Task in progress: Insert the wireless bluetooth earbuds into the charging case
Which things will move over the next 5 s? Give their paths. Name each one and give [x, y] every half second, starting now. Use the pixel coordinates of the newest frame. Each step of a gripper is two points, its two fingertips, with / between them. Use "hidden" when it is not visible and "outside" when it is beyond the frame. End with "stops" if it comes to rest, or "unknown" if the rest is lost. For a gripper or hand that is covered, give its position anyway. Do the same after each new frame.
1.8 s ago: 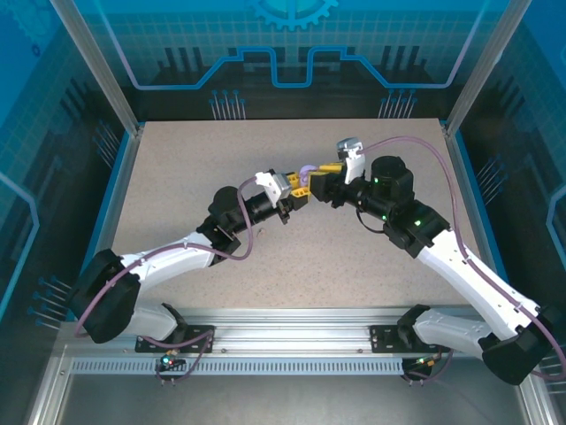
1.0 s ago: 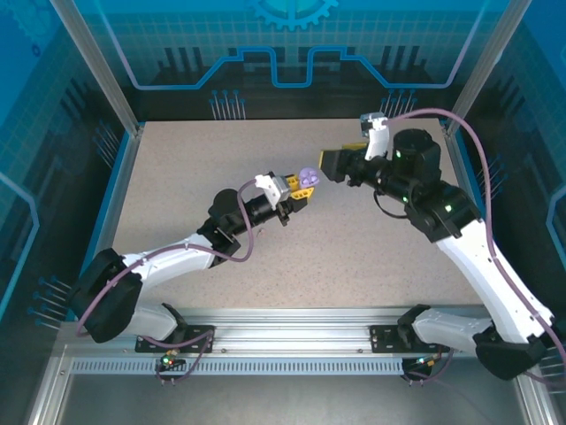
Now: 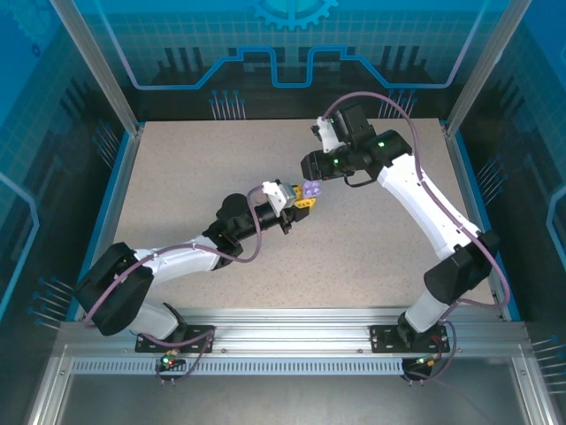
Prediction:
purple charging case: [311, 189] [312, 191] [319, 188] [332, 183] hidden hidden hidden [348, 186] [348, 186] [348, 186] hidden
robot's left gripper: [310, 192]/[313, 198] [310, 192]/[314, 198] [318, 192]/[322, 196] [330, 189]/[335, 190] [340, 189]/[345, 188] [345, 191]/[350, 188] [339, 195]/[350, 189] [325, 189]/[341, 183] [265, 166]/[293, 159] [241, 165]/[269, 162] [248, 189]/[272, 194]
robot's right gripper: [305, 171]/[317, 169] [326, 181]/[342, 179] [339, 192]/[371, 194] [355, 186]/[384, 197] [354, 195]/[383, 206] [356, 196]/[384, 207] [357, 197]/[386, 208] [359, 195]/[388, 206] [351, 200]/[381, 209] [334, 204]/[365, 211] [328, 198]/[359, 205]

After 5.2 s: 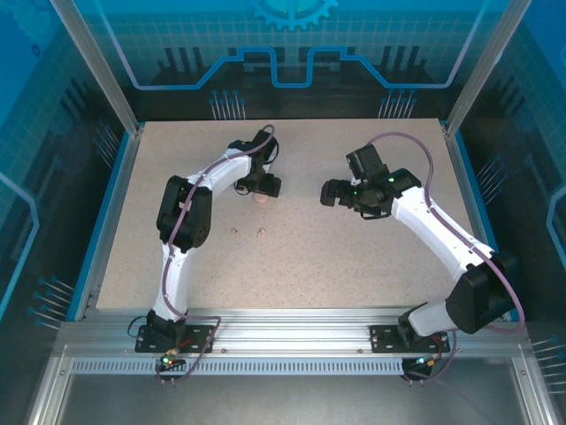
pink charging case: [261, 197] [261, 197] [261, 197] [273, 201] [302, 220] [317, 234] [326, 240] [327, 242] hidden [321, 238] [317, 234]
robot's left gripper: [249, 190]/[271, 195] [251, 196]/[269, 199] [255, 197]/[268, 200] [269, 201]/[282, 204] [300, 220]/[313, 223] [306, 235]/[316, 237] [296, 212]/[323, 218] [253, 190]/[284, 184] [245, 185]/[272, 172] stops
robot's right gripper: [328, 198]/[359, 204] [328, 198]/[359, 204] [328, 198]/[359, 204] [331, 196]/[362, 203] [345, 198]/[376, 208] [355, 203]/[385, 214] [354, 210]/[384, 221] [325, 235]/[357, 240] [307, 246]/[336, 256] [297, 233]/[326, 243] [297, 224]/[326, 232]

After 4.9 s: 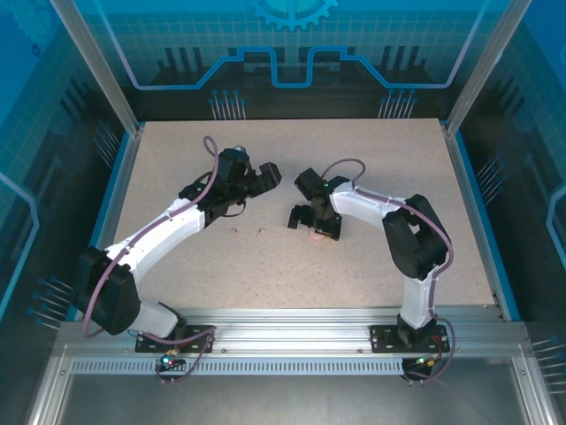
pink charging case: [317, 234] [317, 234] [317, 234] [317, 234] [316, 233] [319, 226] [323, 220] [322, 215] [317, 212] [312, 210] [311, 208]
robot's left gripper: [247, 187]/[274, 174] [248, 191]/[275, 179] [247, 191]/[275, 180] [247, 191]/[275, 180] [248, 192]/[276, 180] [250, 200]/[276, 188] [270, 215]/[292, 208] [292, 222]/[311, 219] [299, 221]/[314, 217] [304, 215]/[316, 212] [308, 212]/[316, 209]
robot's right gripper: [297, 228]/[325, 236] [301, 226]/[330, 229] [305, 232]/[329, 234] [306, 233]/[325, 236] [307, 232]/[325, 236] [312, 232]/[325, 235] [319, 220]/[331, 225] [315, 206]/[326, 214] [311, 204]/[320, 213] stops

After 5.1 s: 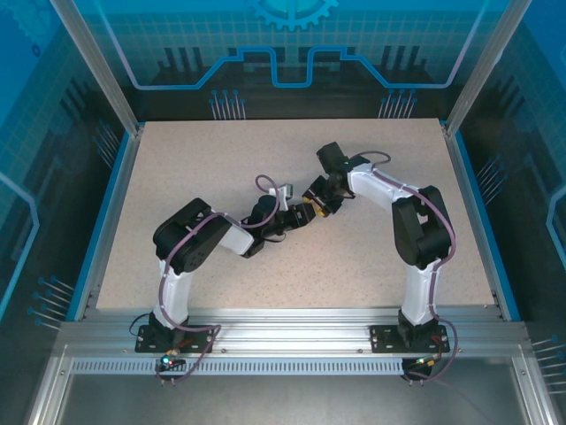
robot's left gripper: [308, 212]/[315, 209] [308, 210]/[315, 207] [309, 207]/[312, 205] [309, 209]/[313, 207] [300, 201]/[303, 201] [299, 212]/[302, 212] [298, 212]/[301, 212] [299, 205]/[302, 205] [302, 206]/[305, 206] stops
robot's right gripper: [308, 202]/[317, 211] [307, 201]/[316, 210] [306, 200]/[315, 209] [308, 170]/[326, 191] [328, 193]/[350, 207] [307, 203]/[326, 207] [309, 208]/[327, 212] [320, 209]/[336, 214] [319, 206]/[328, 208] [315, 205]/[323, 208] [313, 206]/[320, 208]

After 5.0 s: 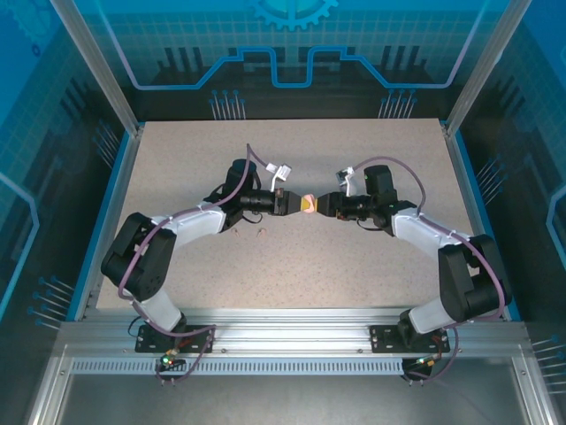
pink charging case: [309, 204] [311, 199] [314, 195] [311, 201] [309, 206] [308, 207] [308, 207] [308, 207] [290, 208] [265, 185] [239, 167]
robot's left gripper: [306, 206]/[308, 206] [307, 206]/[309, 206] [303, 203]/[313, 201] [298, 204]/[309, 205] [299, 212]/[306, 212] [302, 211]/[308, 211] [305, 211]/[309, 210] [306, 211]/[308, 211] [292, 215]/[295, 215] [263, 186]/[268, 187] [243, 171]/[249, 172]
robot's right gripper: [313, 206]/[320, 208] [315, 206]/[315, 206] [320, 197]/[320, 197] [318, 202]/[318, 202] [314, 205]/[314, 205] [314, 205]/[314, 205] [314, 205]/[314, 205] [314, 206]/[314, 206] [314, 196]/[330, 190] [306, 218]/[326, 213] [275, 235]/[296, 230]

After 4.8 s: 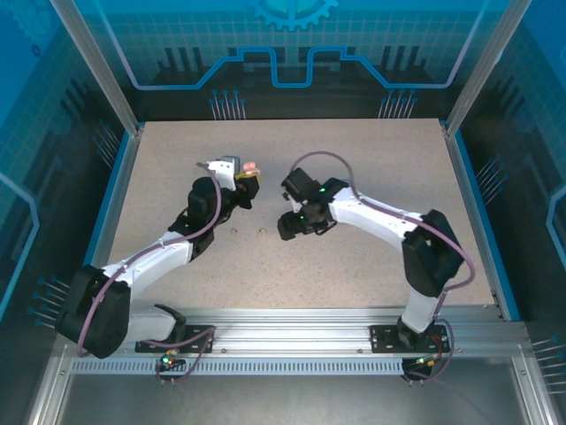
pink charging case: [249, 170] [223, 163] [214, 162] [219, 165] [224, 168] [227, 169] [240, 170] [255, 184] [271, 195] [280, 202] [284, 203]
pink earbud: [261, 233] hidden hidden [269, 235] [273, 233] [277, 233] [292, 236] [317, 241] [324, 241] stops
robot's left gripper: [250, 174]/[256, 175] [225, 167]/[231, 166] [217, 166]/[222, 164] [223, 170]/[228, 169] [225, 173]/[231, 172] [227, 174]/[232, 173] [242, 173]/[247, 173] [255, 190]/[260, 191] [272, 201]/[276, 203] [279, 205]/[283, 208] [283, 207]/[287, 210]
robot's right gripper: [287, 233]/[307, 227] [263, 233]/[285, 229] [258, 234]/[278, 230] [268, 233]/[287, 231] [266, 230]/[282, 226] [270, 229]/[279, 227] [288, 229]/[291, 229] [318, 235]/[320, 234] [322, 235]/[327, 234] [324, 235]/[330, 234] [326, 237]/[328, 237]

